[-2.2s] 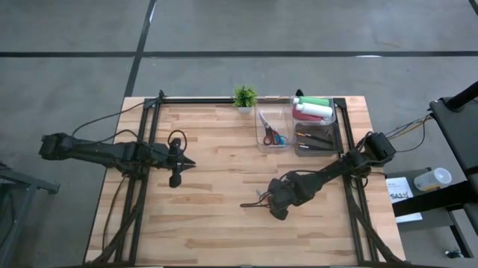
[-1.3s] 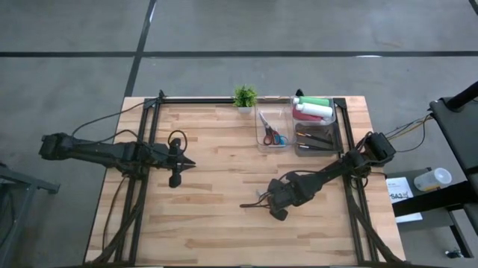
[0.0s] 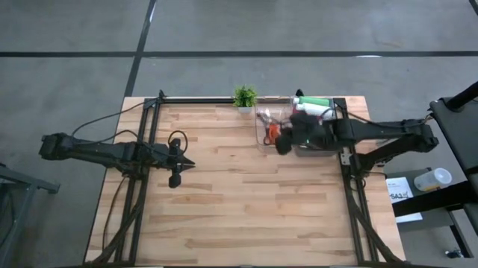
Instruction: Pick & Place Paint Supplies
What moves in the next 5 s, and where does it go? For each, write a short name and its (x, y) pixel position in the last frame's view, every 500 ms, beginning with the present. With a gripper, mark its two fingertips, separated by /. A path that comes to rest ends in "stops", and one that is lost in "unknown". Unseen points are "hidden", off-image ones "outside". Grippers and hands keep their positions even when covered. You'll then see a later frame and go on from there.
orange-handled scissors: (272, 127) (273, 113) (271, 125) (270, 130) (270, 130) (270, 131) (267, 133) (266, 133) stops
robot's right gripper: (280, 133)/(280, 133) (279, 117)/(279, 117) (276, 128)/(277, 128) (276, 130)/(276, 130) (275, 132)/(276, 132) (276, 132)/(276, 132) (275, 134)/(275, 134) (276, 135)/(276, 135) (274, 137)/(278, 137) (272, 134)/(278, 132) (267, 121)/(273, 118)

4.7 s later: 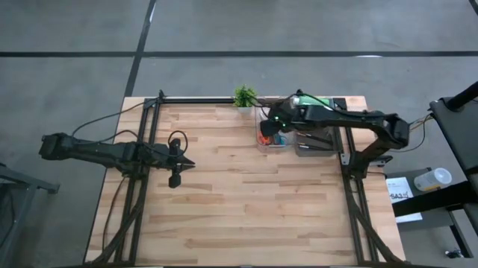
robot's left gripper: (195, 164)/(195, 166) (195, 164)/(195, 166) (191, 165)/(191, 168) (191, 165)/(191, 167) (192, 162)/(193, 165) (199, 156)/(200, 158) (204, 153)/(204, 156) (199, 152)/(199, 155) (190, 154)/(190, 156) stops
robot's right gripper: (271, 126)/(277, 125) (262, 130)/(267, 125) (256, 179)/(257, 170) (251, 197)/(252, 188) (257, 224)/(253, 215) (279, 202)/(276, 193) (300, 185)/(298, 177) (313, 179)/(310, 171) (315, 178)/(312, 170) (315, 178)/(312, 170) (309, 182)/(306, 175)

